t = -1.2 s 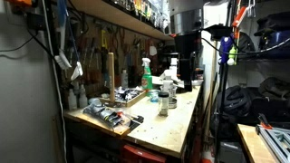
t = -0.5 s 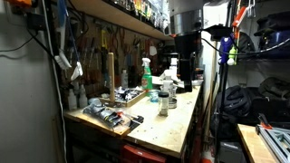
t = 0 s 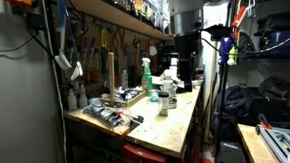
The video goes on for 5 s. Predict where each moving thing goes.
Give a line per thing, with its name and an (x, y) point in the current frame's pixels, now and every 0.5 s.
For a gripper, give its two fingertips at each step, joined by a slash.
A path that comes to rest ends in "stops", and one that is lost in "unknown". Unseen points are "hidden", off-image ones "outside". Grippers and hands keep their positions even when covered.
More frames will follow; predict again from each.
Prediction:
gripper: (192, 80)/(188, 91) (189, 79)/(185, 88) (187, 74)/(183, 79) (185, 74)/(181, 79) (182, 78)/(174, 83) (178, 83)/(168, 88) (175, 84)/(164, 86) (172, 81)/(161, 82) (173, 80)/(163, 83) (173, 85)/(166, 87) (172, 82)/(166, 84)

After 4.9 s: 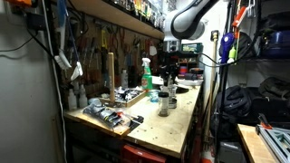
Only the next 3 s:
translucent white plastic bottle: (168, 90) (163, 78) (152, 81) (138, 90) (133, 96) stops
gripper: (172, 84)/(166, 86) (170, 68)/(165, 69) (157, 71)/(152, 72) (141, 77)/(134, 80) (138, 87)/(131, 89) (140, 89)/(131, 92) (145, 77)/(134, 79)

